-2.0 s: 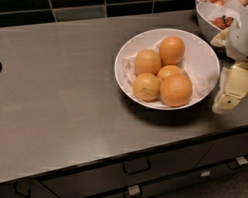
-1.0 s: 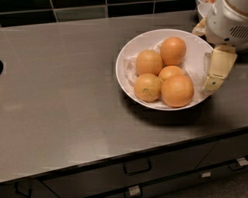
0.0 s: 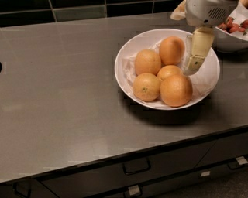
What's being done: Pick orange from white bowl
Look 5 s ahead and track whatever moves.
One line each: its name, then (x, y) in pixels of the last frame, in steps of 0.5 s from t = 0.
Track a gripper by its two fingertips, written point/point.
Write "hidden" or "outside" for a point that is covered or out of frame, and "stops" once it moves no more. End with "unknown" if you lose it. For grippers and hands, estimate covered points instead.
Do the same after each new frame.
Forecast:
robot gripper: (172, 17)/(186, 73) (169, 18)/(187, 72) (166, 19)/(191, 69) (163, 14)/(188, 65) (163, 14)/(189, 64) (163, 16)/(190, 62) (163, 23)/(188, 60) (164, 28)/(183, 60) (161, 31)/(180, 60) (158, 32)/(177, 61) (156, 35)/(175, 63)

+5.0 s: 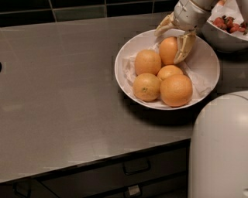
orange: (172, 51) (171, 50) (167, 48) (164, 47) stops
robot gripper: (156, 35)/(175, 63) (156, 40)/(174, 63) (156, 39)/(170, 60) (154, 32)/(170, 60) (154, 32)/(178, 67) stops

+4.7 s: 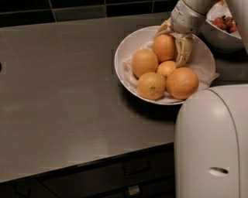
robot gripper: (155, 39)/(177, 67) (155, 39)/(177, 67) (155, 39)/(177, 67) (155, 39)/(177, 67) (154, 37)/(179, 67) (153, 34)/(182, 66) (151, 29)/(180, 64) (148, 23)/(178, 61) (149, 28)/(172, 58) (151, 35)/(167, 56) (153, 35)/(169, 58)

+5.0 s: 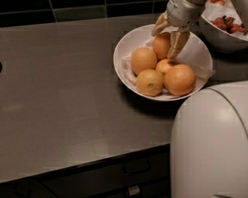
orange: (165, 46) (166, 46) (168, 46) (169, 46) (170, 47) (171, 47) (171, 47) (172, 47) (173, 46) (180, 42) (183, 35)
robot gripper: (153, 35)/(169, 58) (156, 35)/(171, 58) (158, 35)/(174, 58) (160, 36)/(176, 58) (161, 37)/(177, 59) (162, 39)/(179, 60) (163, 39)/(178, 60) (164, 38)/(178, 59) (165, 36)/(179, 58) (171, 33)/(187, 55) (174, 26)/(189, 50)

